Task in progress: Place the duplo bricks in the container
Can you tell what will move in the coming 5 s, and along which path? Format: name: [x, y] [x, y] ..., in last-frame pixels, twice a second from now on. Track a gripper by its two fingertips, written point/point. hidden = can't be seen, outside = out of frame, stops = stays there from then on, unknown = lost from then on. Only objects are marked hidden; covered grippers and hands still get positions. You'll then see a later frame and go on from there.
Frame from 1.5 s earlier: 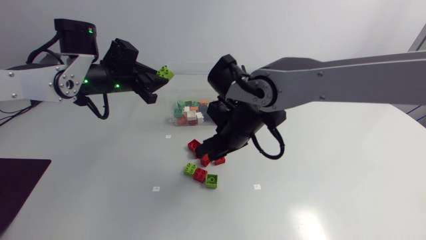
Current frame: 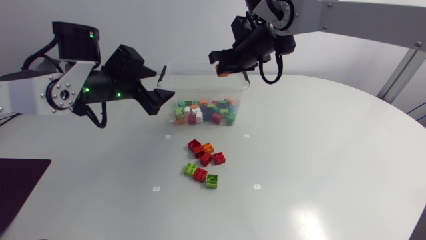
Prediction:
orange duplo brick: [222, 70] [220, 84] [218, 99] [216, 113] [216, 113] [216, 113] hidden hidden [216, 113] stops
lime green duplo brick: [190, 169] [190, 169] [190, 169] [190, 169] [191, 172] [188, 173] [174, 153] [173, 128] [179, 93] [181, 74] [185, 95]
red duplo brick: [218, 158] [218, 158] [218, 158] [218, 158] [218, 158] [218, 158] [219, 158] [221, 157] [231, 150] [240, 126] [238, 94]
robot's left gripper: [158, 77]/[176, 98] [164, 104]/[177, 128] [179, 139]/[184, 165] [187, 159]/[186, 185] [193, 169]/[191, 187] [191, 176]/[189, 186] [174, 151]/[173, 162] [173, 127]/[175, 137] [179, 91]/[183, 99] [178, 74]/[184, 80] [176, 60]/[190, 71]
robot's right gripper: [218, 75]/[227, 75] [216, 73]/[227, 72] [214, 74]/[239, 72] [222, 109]/[248, 103] [217, 143]/[242, 134] [217, 163]/[238, 153] [212, 162]/[230, 153] [216, 161]/[223, 157] [226, 151]/[235, 146] [234, 128]/[243, 125] [234, 94]/[243, 92]

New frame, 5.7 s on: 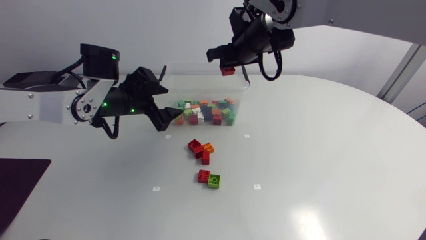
red duplo brick: [227, 69] [219, 92] [215, 111] [215, 112] [215, 112] [215, 112] [215, 112] [215, 112] hidden hidden hidden
red duplo brick: [194, 145] [194, 145] [194, 145] [194, 145] [196, 145] [195, 144] [195, 143] [182, 142] [162, 113] [159, 81] [165, 69]
robot's left gripper: [169, 93]/[184, 114] [173, 109]/[186, 132] [180, 127]/[189, 150] [183, 136]/[192, 157] [189, 133]/[199, 154] [193, 135]/[203, 154] [193, 142]/[199, 151] [181, 142]/[185, 149] [163, 113]/[168, 120] [160, 81]/[167, 87] [165, 70]/[172, 76]
robot's right gripper: [221, 70]/[231, 69] [214, 67]/[226, 66] [214, 68]/[238, 64] [225, 79]/[252, 74] [229, 99]/[256, 93] [227, 104]/[253, 97] [224, 107]/[250, 99] [213, 130]/[238, 120] [204, 146]/[225, 136] [200, 150]/[219, 140] [202, 151]/[216, 144]

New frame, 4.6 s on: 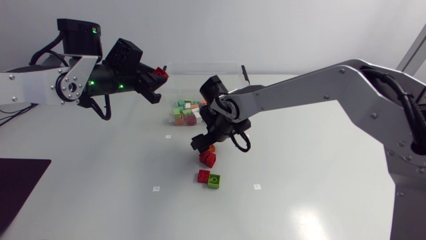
red duplo brick: [160, 75] [166, 68] [174, 68] [195, 96] [207, 114] stops
orange duplo brick: [209, 147] [210, 147] [212, 143] [221, 123] [227, 90] [225, 70] [220, 68] [220, 80] [224, 114] stops
robot's left gripper: [160, 76]/[167, 82] [166, 70]/[173, 75] [175, 68]/[182, 72] [172, 69]/[188, 80] [172, 90]/[187, 112] [194, 127]/[200, 153] [199, 132]/[203, 159] [199, 136]/[202, 162] [201, 139]/[202, 164] [207, 146]/[203, 172] [209, 147]/[199, 171]
robot's right gripper: [200, 151]/[218, 141] [203, 151]/[215, 145] [207, 151]/[214, 147] [216, 125]/[224, 122] [222, 93]/[231, 90] [219, 72]/[228, 70] [215, 69]/[223, 68] [214, 71]/[225, 70] [214, 67]/[239, 64] [225, 84]/[252, 80] [232, 104]/[258, 97]

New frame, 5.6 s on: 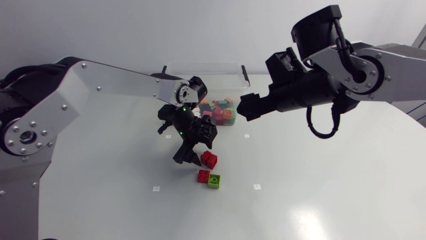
red duplo brick: [206, 157] [202, 148] [198, 139] [193, 126] [185, 97] [177, 82] [175, 78] [187, 86] [200, 105] stops
red duplo brick: [212, 161] [211, 162] [211, 162] [211, 163] [211, 163] [211, 162] [212, 160] [218, 151] [221, 122] [218, 88] [217, 71]
robot's left gripper: [211, 151]/[199, 169] [207, 158]/[202, 165] [196, 148]/[192, 157] [192, 127]/[193, 137] [186, 97]/[190, 106] [174, 78]/[180, 85] [173, 77]/[179, 83] [177, 72]/[185, 79] [171, 67]/[188, 85] [184, 110]/[190, 137] [197, 138]/[194, 166]
robot's right gripper: [236, 114]/[262, 106] [235, 122]/[260, 113] [221, 150]/[239, 132] [217, 163]/[225, 139] [214, 174]/[215, 150] [212, 174]/[212, 153] [213, 167]/[213, 159] [218, 158]/[218, 149] [224, 129]/[225, 121] [217, 90]/[221, 83] [214, 70]/[220, 66]

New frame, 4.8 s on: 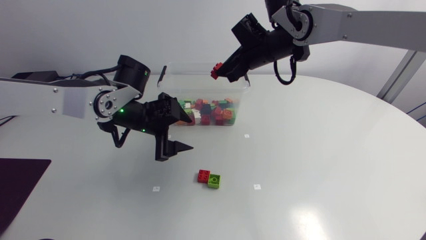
red duplo brick: [217, 71] [218, 80] [222, 106] [224, 115] [224, 115] [224, 115] hidden hidden hidden [224, 115] [224, 115]
red duplo brick: [204, 176] [204, 176] [204, 176] [203, 179] [201, 172] [192, 150] [188, 112] [178, 83] [178, 74] [179, 66] [181, 78]
lime green duplo brick: [214, 181] [214, 181] [214, 181] [214, 181] [214, 181] [214, 181] [214, 181] hidden hidden [233, 158] [234, 129]
robot's left gripper: [192, 124]/[192, 153] [200, 146]/[196, 174] [205, 161]/[199, 187] [206, 174]/[200, 194] [204, 175]/[202, 185] [192, 148]/[191, 158] [189, 111]/[192, 120] [176, 82]/[181, 89] [176, 71]/[182, 78] [176, 63]/[183, 69] [180, 56]/[188, 61]
robot's right gripper: [216, 76]/[221, 71] [214, 69]/[221, 64] [208, 77]/[226, 67] [223, 92]/[241, 79] [233, 144]/[245, 125] [219, 178]/[228, 153] [214, 186]/[221, 161] [214, 193]/[219, 170] [216, 194]/[218, 183] [232, 174]/[235, 164] [232, 146]/[236, 137]

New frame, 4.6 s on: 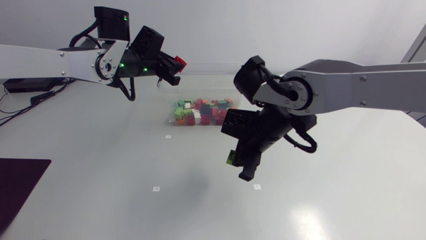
red duplo brick: [180, 64] [182, 84] [183, 101] stops
lime green duplo brick: [233, 158] [234, 117] [231, 76] [220, 63] [214, 67] [211, 85] [207, 103] [205, 114] stops
robot's left gripper: [177, 63]/[184, 68] [177, 55]/[191, 63] [170, 47]/[192, 58] [150, 45]/[176, 56] [133, 51]/[161, 63] [113, 53]/[144, 66] [93, 59]/[128, 74] [70, 67]/[110, 85] [50, 89]/[94, 106] [37, 110]/[83, 125] [44, 132]/[86, 140]
robot's right gripper: [235, 168]/[237, 158] [233, 135]/[238, 127] [229, 86]/[235, 79] [217, 70]/[225, 65] [210, 72]/[221, 66] [219, 69]/[241, 58] [253, 60]/[280, 50] [285, 66]/[317, 55] [314, 84]/[353, 71] [339, 107]/[384, 95] [338, 135]/[379, 128]

